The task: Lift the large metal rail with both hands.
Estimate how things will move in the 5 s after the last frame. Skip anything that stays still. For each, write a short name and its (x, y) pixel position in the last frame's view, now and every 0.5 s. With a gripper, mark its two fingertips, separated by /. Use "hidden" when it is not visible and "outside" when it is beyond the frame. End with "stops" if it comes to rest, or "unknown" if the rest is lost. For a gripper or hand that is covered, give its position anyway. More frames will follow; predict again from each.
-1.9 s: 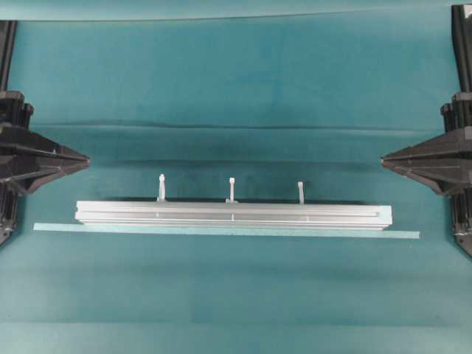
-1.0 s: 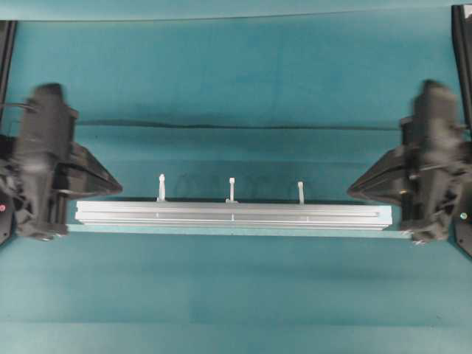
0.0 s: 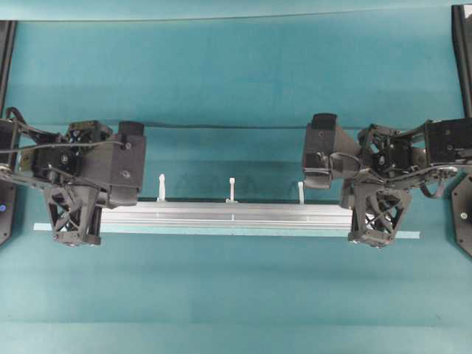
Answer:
large silver metal rail: (234, 215) (234, 215) (234, 215) (234, 215) (234, 215) (234, 215) (234, 215) (236, 213) (231, 199) (230, 183) (234, 165)
left gripper: (124, 195)/(123, 204) (134, 185)/(131, 226) (145, 191)/(142, 233) (155, 193)/(153, 229) (156, 199)/(154, 227) (157, 204)/(155, 225) (157, 205)/(156, 224) (156, 202)/(154, 222) (139, 187)/(137, 210) (126, 171)/(123, 195) (116, 147)/(113, 175)
right gripper: (332, 195)/(333, 206) (329, 187)/(330, 228) (316, 191)/(316, 231) (310, 198)/(310, 235) (308, 201)/(309, 233) (306, 205)/(307, 231) (307, 208)/(307, 228) (309, 205)/(309, 225) (317, 190)/(317, 213) (325, 173)/(325, 198) (342, 156)/(342, 184)

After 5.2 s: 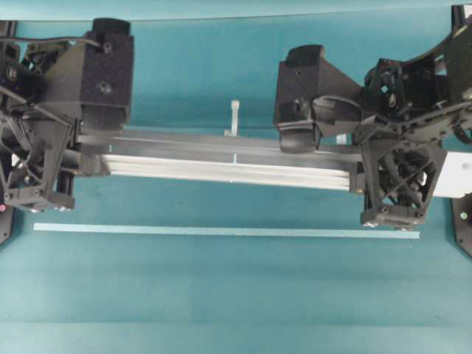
large silver metal rail: (235, 159) (236, 153) (229, 150) (232, 168) (231, 189) (228, 202) (230, 209) (232, 214) stops
left gripper: (113, 139)/(110, 168) (114, 134)/(111, 164) (111, 133)/(108, 163) (127, 154)/(125, 181) (142, 178)/(139, 201) (149, 193)/(147, 213) (155, 200)/(153, 219) (158, 204)/(156, 223) stops
right gripper: (348, 150)/(348, 179) (349, 146)/(349, 176) (345, 139)/(345, 169) (331, 157)/(331, 185) (313, 180)/(313, 203) (301, 193)/(301, 214) (297, 200)/(297, 220) (299, 205)/(299, 225) stops

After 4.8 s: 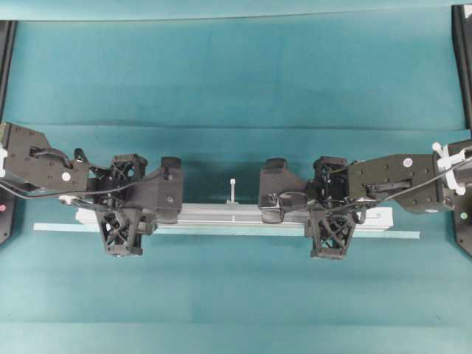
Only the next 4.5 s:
left gripper: (159, 206)/(157, 226) (159, 201)/(158, 227) (158, 194)/(156, 231) (150, 182)/(148, 223) (140, 169)/(138, 211) (126, 155)/(123, 201) (117, 142)/(114, 191) (116, 128)/(113, 179) (112, 124)/(108, 176) (108, 121)/(105, 173)
right gripper: (300, 208)/(300, 227) (300, 205)/(300, 229) (300, 198)/(300, 233) (309, 177)/(307, 216) (320, 153)/(317, 194) (333, 136)/(327, 179) (347, 116)/(340, 161) (366, 106)/(359, 152) (371, 102)/(364, 149) (375, 98)/(367, 146)

